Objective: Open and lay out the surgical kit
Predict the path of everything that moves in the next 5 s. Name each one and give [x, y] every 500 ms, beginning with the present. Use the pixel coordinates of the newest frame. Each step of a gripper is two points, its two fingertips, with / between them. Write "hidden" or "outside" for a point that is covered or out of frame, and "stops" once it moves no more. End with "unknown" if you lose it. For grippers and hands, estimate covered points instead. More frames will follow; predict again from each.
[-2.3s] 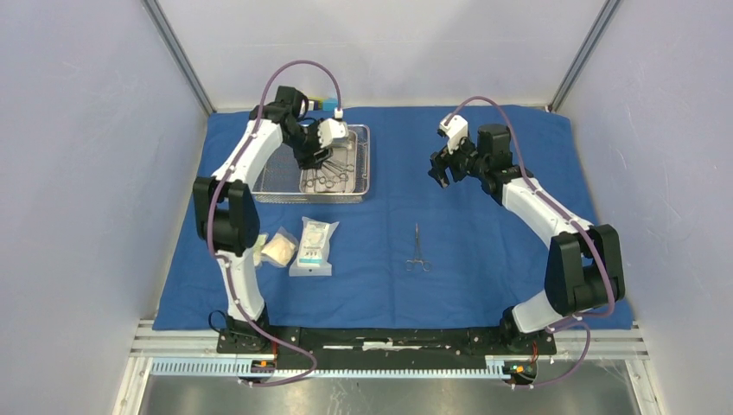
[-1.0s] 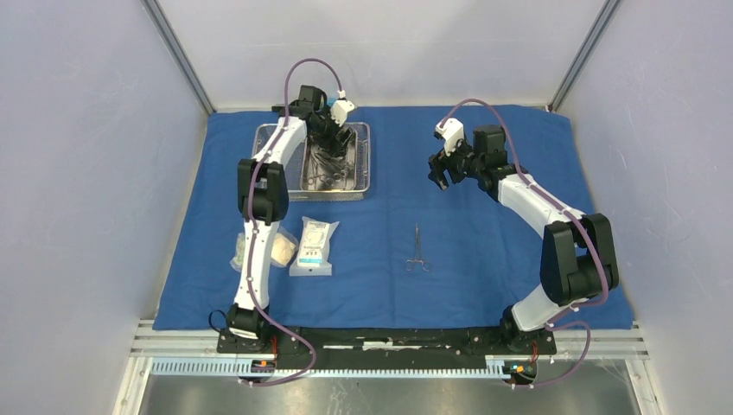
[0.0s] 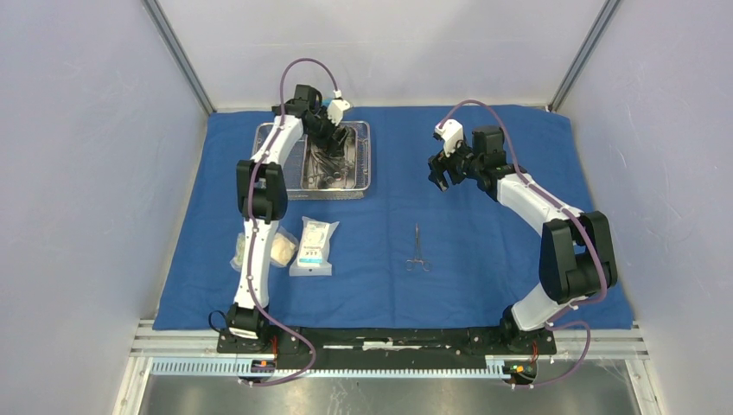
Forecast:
robot's left gripper: [330, 141]/[343, 155] [330, 145]/[343, 161] [327, 136]/[340, 154] [327, 139]/[339, 158] [329, 146]/[338, 164] [328, 154]/[332, 166] [332, 154]/[333, 157] [333, 150]/[333, 150] [335, 135]/[335, 135] [332, 127]/[335, 135] [331, 152]/[332, 167]

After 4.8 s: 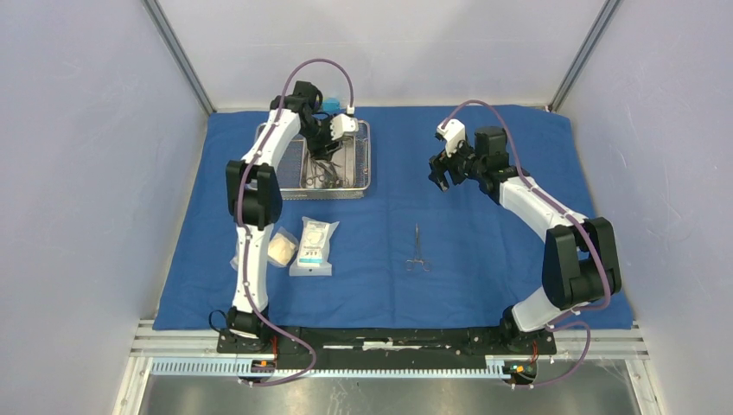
robot's left gripper: [330, 145]/[332, 160] [337, 158]/[337, 172] [339, 162]/[339, 163] [339, 158]/[339, 158] [335, 144]/[335, 144] [332, 155]/[332, 155] [335, 131]/[339, 142] [333, 145]/[339, 155] [327, 141]/[335, 150] [324, 134]/[331, 142] [324, 145]/[330, 151]

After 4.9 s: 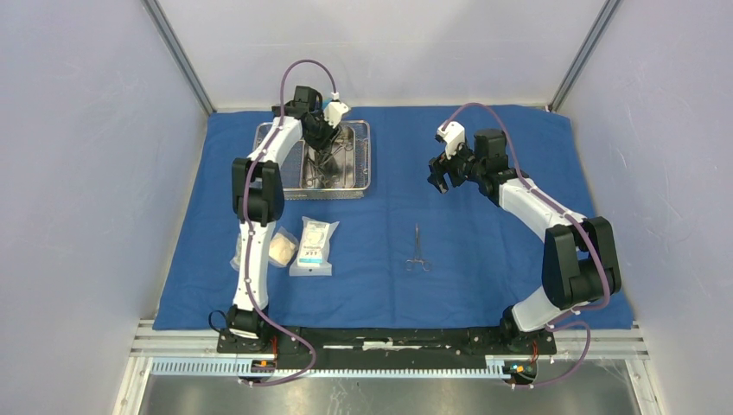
slim metal tweezers: [328, 159] [328, 159] [325, 154] [324, 145] [331, 149] [350, 176] [370, 209] [374, 213] stops
robot's left gripper: [324, 144]/[331, 152] [325, 147]/[329, 151] [328, 151]/[328, 151] [330, 145]/[330, 145] [339, 129]/[339, 129] [366, 180]/[366, 180] [375, 211]/[375, 211] [380, 214]/[380, 214] stops
robot's right gripper: [429, 178]/[446, 161] [429, 178]/[447, 161] [429, 178]/[446, 161] [428, 176]/[446, 159] [426, 172]/[443, 153] [402, 193]/[409, 169] [393, 217]/[393, 194] [390, 217]/[390, 201] [388, 214]/[388, 204] stops

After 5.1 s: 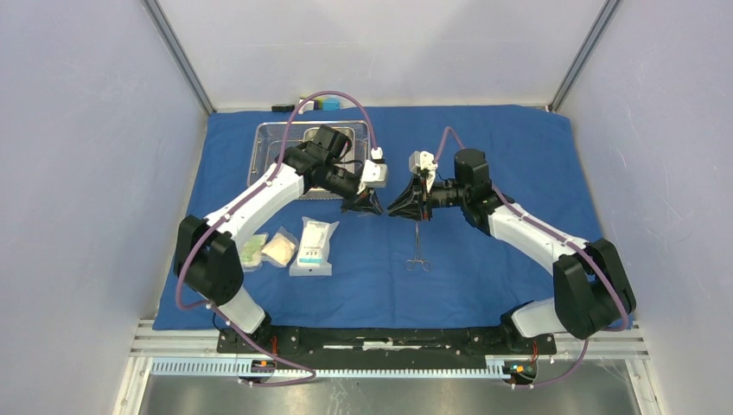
slim metal tweezers: [377, 213] [377, 213] [387, 181] [393, 157] [393, 155] [395, 160] [399, 164] [402, 169] [404, 172] [407, 178] [412, 184]
robot's left gripper: [382, 212]/[382, 212] [383, 207]/[381, 216] [353, 166]/[364, 175] [373, 160]/[379, 147] [389, 163]/[390, 146] [399, 163]/[398, 149] [400, 159]/[400, 154] [400, 161]/[400, 159] [404, 160]/[404, 160] [406, 171]/[406, 171] [408, 178]/[408, 178]
robot's right gripper: [387, 213]/[387, 209] [388, 209]/[388, 209] [400, 186]/[400, 186] [409, 156]/[409, 156] [407, 157]/[407, 157] [407, 166]/[407, 166] [410, 167]/[410, 167] [412, 173]/[412, 173] [408, 185]/[416, 174] [406, 185]/[415, 173] [404, 188]/[411, 179]

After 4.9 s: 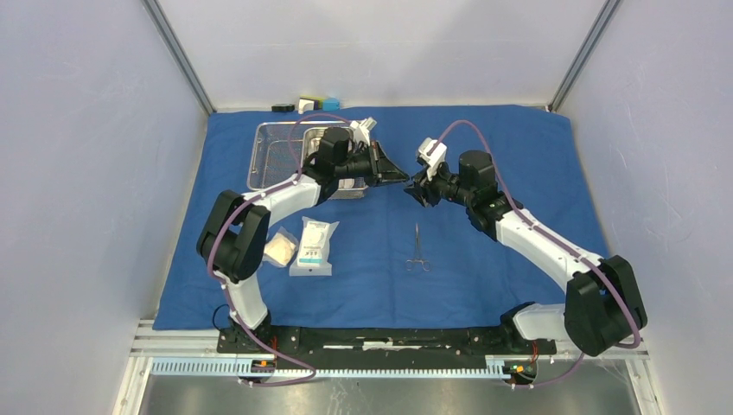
slim metal tweezers: [412, 183] [413, 185] [413, 186] [413, 186] [414, 186] [414, 186] [415, 186] [420, 186] [452, 223] [470, 237] [477, 243]
robot's left gripper: [408, 178]/[408, 178] [409, 179]/[409, 179] [409, 178]/[410, 177] [410, 178]/[410, 178] [408, 175]/[408, 175] [410, 177]/[410, 177] [411, 178]/[411, 178] [396, 173]/[410, 172] [367, 151]/[388, 157] [359, 162]/[381, 167] [359, 162]/[381, 167]
robot's right gripper: [404, 188]/[411, 178] [405, 188]/[409, 183] [403, 190]/[409, 182] [405, 187]/[411, 180] [408, 191]/[415, 183] [404, 193]/[408, 188] [405, 188]/[407, 187] [418, 192]/[419, 191] [453, 227]/[453, 227] [470, 244]/[471, 244] [476, 249]/[477, 249]

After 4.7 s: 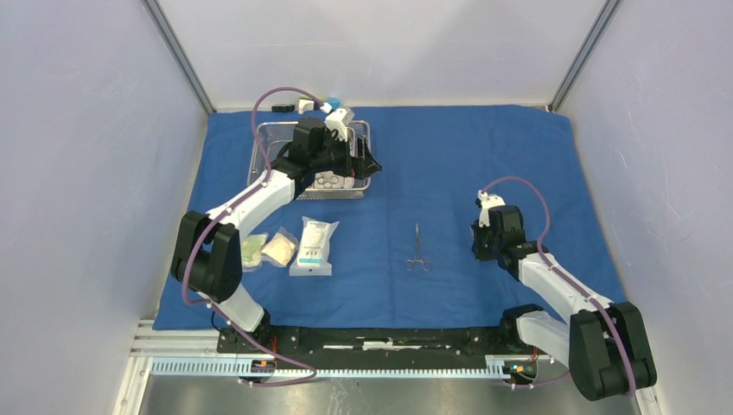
robot's left gripper: [359, 162]/[381, 167] [359, 162]/[381, 167] [359, 162]/[381, 167] [358, 163]/[381, 168] [325, 149]/[350, 147] [317, 146]/[343, 150] [312, 168]/[335, 177] [316, 170]/[338, 174] [322, 168]/[334, 169] [321, 165]/[326, 166] [321, 165]/[321, 165]
robot's right gripper: [474, 248]/[475, 248] [475, 249]/[479, 249] [475, 249]/[480, 248] [473, 245]/[479, 245] [462, 204]/[484, 199] [452, 190]/[474, 175] [441, 205]/[457, 187] stops

